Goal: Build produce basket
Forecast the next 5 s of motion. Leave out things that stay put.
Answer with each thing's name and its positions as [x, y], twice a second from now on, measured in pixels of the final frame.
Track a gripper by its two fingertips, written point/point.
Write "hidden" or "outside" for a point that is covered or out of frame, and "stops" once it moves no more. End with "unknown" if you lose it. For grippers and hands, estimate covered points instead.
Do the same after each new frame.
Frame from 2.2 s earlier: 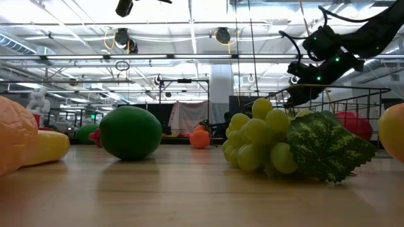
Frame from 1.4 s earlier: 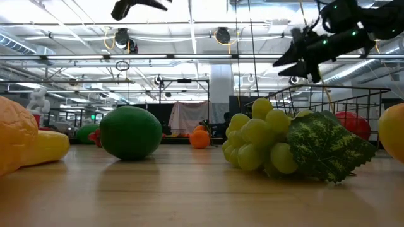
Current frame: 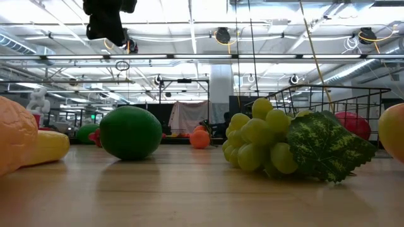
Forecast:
red-yellow mango: [401, 134] [401, 134] [401, 134] [401, 134] [399, 135] [394, 135] [389, 130] hidden hidden hidden hidden
robot's left gripper: [121, 46]/[123, 41] [128, 34]/[132, 26] [167, 11]/[172, 2] outside outside outside outside outside outside [145, 3]/outside [145, 1]/outside
robot's right gripper: outside outside outside outside outside outside outside/[378, 92] outside outside outside outside

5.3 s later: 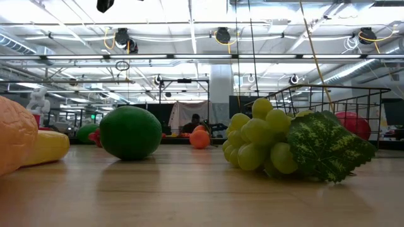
red-yellow mango: hidden hidden hidden hidden hidden hidden hidden [319, 48] [318, 63] [317, 89] [316, 110]
robot's left gripper: [145, 0]/outside [144, 4]/outside [146, 1]/outside [146, 2]/outside [146, 3]/outside [145, 4]/outside [144, 5]/outside [147, 7]/[149, 2] [149, 10]/[152, 4] [150, 6]/[152, 0] [144, 10]/[146, 3]
robot's right gripper: outside outside outside outside outside outside outside/[299, 10] [328, 28]/[339, 40] [324, 63]/[320, 69] [324, 77]/[318, 79] [323, 52]/[327, 64]

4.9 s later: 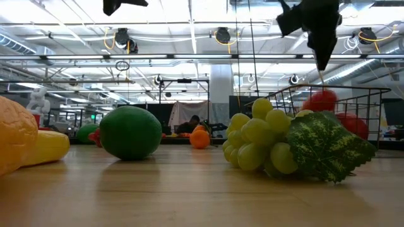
oblong wrinkled yellow-orange fruit: [5, 136] [5, 136] [5, 136] [5, 136] [5, 136] [5, 136] [9, 137] [21, 136] [72, 24] hidden hidden
robot's left gripper: [148, 6]/outside [121, 23]/[123, 16] [126, 43]/[128, 37] [128, 26]/[135, 16] outside outside/[42, 16] outside/[36, 107] outside/[29, 177] [65, 63]/[123, 28] outside outside
robot's right gripper: [323, 59]/[325, 69] [295, 22]/[310, 46] outside/[258, 7] outside outside outside outside outside outside outside outside

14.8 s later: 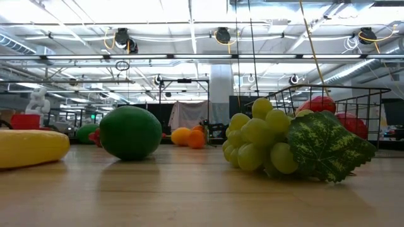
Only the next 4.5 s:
oblong wrinkled yellow-orange fruit: [183, 137] [183, 136] [183, 136] [182, 136] [181, 136] [181, 136] [182, 136] [191, 136] stops
robot's left gripper: outside [147, 66]/[163, 57] [177, 116]/[202, 108] [182, 132]/[207, 124] [178, 114]/[201, 103] [168, 118]/[189, 113] [171, 131]/[187, 128] [179, 131]/[200, 126] [181, 142]/[198, 140] [186, 130]/[204, 124]

